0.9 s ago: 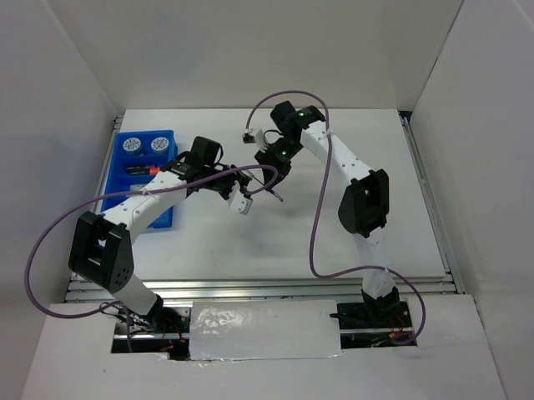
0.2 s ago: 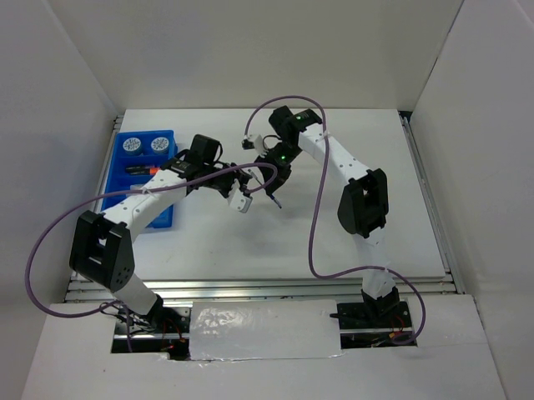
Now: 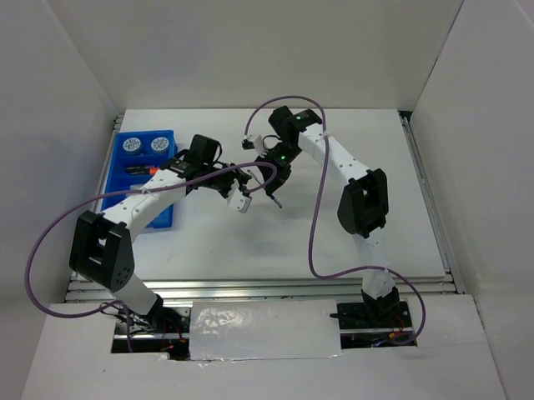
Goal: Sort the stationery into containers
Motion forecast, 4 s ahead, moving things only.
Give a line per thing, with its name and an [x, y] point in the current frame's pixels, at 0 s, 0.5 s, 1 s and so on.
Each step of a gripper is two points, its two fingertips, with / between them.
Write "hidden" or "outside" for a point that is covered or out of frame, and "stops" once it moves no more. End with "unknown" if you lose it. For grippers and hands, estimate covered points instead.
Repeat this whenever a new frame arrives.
blue and clear pen: [266, 190] [265, 193] [264, 196] [259, 195] [225, 186] [165, 188] [140, 205] [141, 210] [140, 211]
robot's left gripper: [251, 178]/[247, 188] [252, 175]/[247, 186] [256, 179]/[253, 187] [253, 186]/[251, 188] [214, 175]/[213, 178] [131, 191]/[131, 194] [124, 205]/[124, 207] [122, 202]/[121, 211] [145, 134]/[151, 161]
robot's right gripper: [267, 194]/[268, 194] [268, 196]/[269, 195] [266, 199]/[266, 198] [265, 199]/[266, 198] [287, 168]/[295, 160] [300, 172]/[309, 166] [302, 174]/[312, 168] [303, 176]/[313, 170] [306, 170]/[317, 164]

